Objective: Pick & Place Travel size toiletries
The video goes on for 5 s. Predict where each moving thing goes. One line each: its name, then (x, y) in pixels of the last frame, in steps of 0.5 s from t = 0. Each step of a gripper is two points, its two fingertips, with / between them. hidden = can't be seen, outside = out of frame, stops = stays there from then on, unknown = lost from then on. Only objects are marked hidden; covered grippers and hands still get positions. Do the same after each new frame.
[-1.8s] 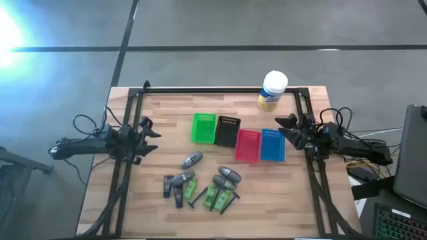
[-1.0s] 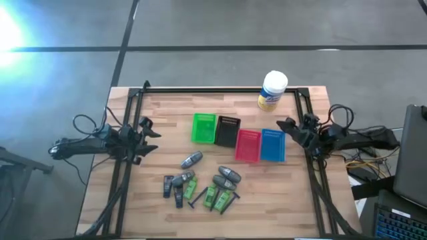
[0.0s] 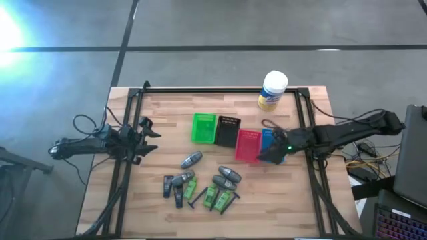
gray roll-on deodorant: (230, 174) (230, 174) hidden hidden hidden hidden (268, 149) hidden hidden hidden (264, 147)
robot's right gripper: (255, 159)/(259, 154) (244, 193)/(250, 183) (232, 184)/(240, 171) (230, 180)/(238, 167) (232, 177)/(236, 169) (232, 172)/(237, 166) (267, 149)/(275, 149) (264, 146)/(273, 147) (253, 150)/(266, 149) (227, 180)/(232, 167) (218, 184)/(223, 174)

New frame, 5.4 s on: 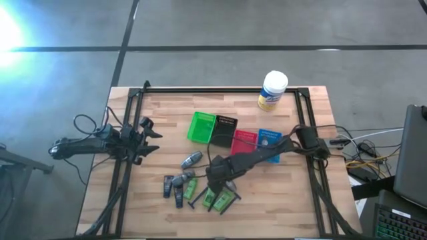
gray roll-on deodorant: (226, 182) (263, 159) (272, 147) stops
black razor: (230, 203) (230, 203) (230, 203) (230, 203) hidden hidden hidden hidden hidden (244, 147) (243, 148)
robot's right gripper: (219, 180)/(225, 175) (260, 150)/(269, 149) (267, 142)/(276, 144) (253, 145)/(266, 145) (239, 197)/(244, 185) (236, 214)/(234, 203) (234, 206)/(233, 200) (237, 206)/(236, 204) (241, 188)/(242, 188) (241, 149)/(242, 149) (242, 151)/(246, 152)

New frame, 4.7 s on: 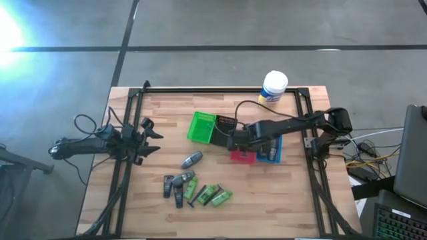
black razor: (213, 195) (213, 195) (213, 195) (213, 195) (213, 195) (215, 195) (217, 195) (220, 193) (226, 194) stops
small green bottle: (190, 188) (190, 188) (190, 188) (190, 188) (190, 188) (190, 188) (190, 188) hidden (196, 177) stops
robot's left gripper: (163, 138)/(160, 147) (163, 138)/(160, 147) (164, 139)/(159, 146) (165, 143)/(159, 147) (165, 155)/(159, 158) stops
robot's right gripper: (244, 150)/(245, 150) (239, 151)/(245, 152) (222, 169)/(229, 165) (211, 193)/(216, 188) (201, 197)/(201, 190) (202, 192)/(200, 186) (203, 195)/(201, 191) (206, 193)/(206, 193) (224, 171)/(225, 171) (244, 157)/(244, 157) (241, 150)/(244, 150)

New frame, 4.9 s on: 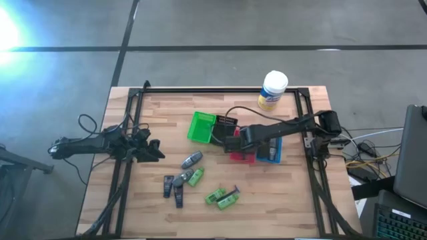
black razor: (228, 195) (228, 195) hidden hidden hidden hidden hidden hidden (246, 147) stops
small green bottle: (215, 196) (215, 196) (215, 196) (215, 196) (214, 194) (211, 190) (209, 186) stops
robot's right gripper: (243, 150)/(244, 150) (226, 161)/(233, 157) (227, 195)/(228, 189) (228, 197)/(228, 191) (231, 202)/(230, 193) (229, 199)/(228, 194) (239, 191)/(239, 191) (246, 150)/(246, 150) (244, 147)/(247, 147) (226, 153)/(235, 149) (226, 189)/(235, 185)

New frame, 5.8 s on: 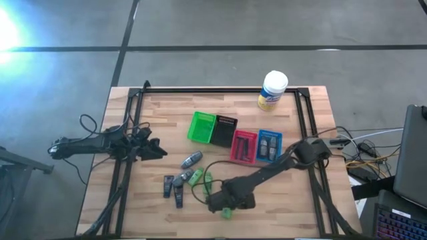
small green bottle: (228, 207) (228, 207) (222, 192) (221, 189) (217, 186) stops
small green bottle: (196, 177) (196, 177) (196, 177) (196, 177) (196, 177) (196, 177) (196, 177) hidden hidden hidden (214, 146)
robot's left gripper: (167, 155)/(162, 158) (167, 155)/(162, 158) (167, 155)/(162, 158) (167, 155)/(162, 158) (168, 153)/(165, 156) (180, 158)/(181, 162) (197, 171)/(201, 179) (197, 172)/(202, 183) (197, 172)/(200, 183) (198, 177)/(200, 182) (217, 140)/(220, 142)
robot's right gripper: (223, 209)/(237, 209) (225, 207)/(230, 207) (220, 194)/(223, 194) (218, 190)/(223, 189) (212, 183)/(224, 182) (234, 177)/(247, 172) (250, 173)/(261, 167) (250, 171)/(262, 163) (251, 169)/(262, 162) (253, 170)/(264, 162) (259, 160)/(268, 155)

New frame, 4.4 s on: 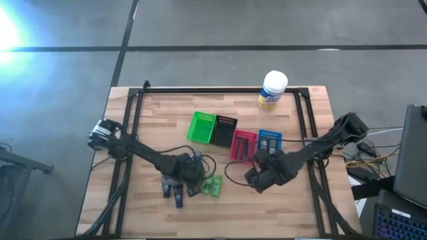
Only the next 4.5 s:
small green bottle: (208, 183) (208, 183) (208, 183) (208, 183) (208, 183) (208, 183) hidden hidden hidden (220, 133)
small green bottle: hidden (213, 151) (217, 127) (226, 135) stops
robot's left gripper: (197, 175)/(200, 181) (214, 147)/(217, 150) (218, 126)/(222, 127) (218, 129)/(225, 133) (201, 159)/(209, 165) (203, 180)/(211, 186) (204, 182)/(212, 189) (209, 172)/(213, 176) (217, 132)/(221, 134) (217, 130)/(226, 134)
robot's right gripper: (252, 170)/(263, 163) (258, 164)/(267, 158) (262, 152)/(272, 149) (260, 155)/(272, 152) (259, 157)/(272, 153) (261, 161)/(273, 155) (262, 162)/(273, 156) (263, 161)/(272, 156) stops

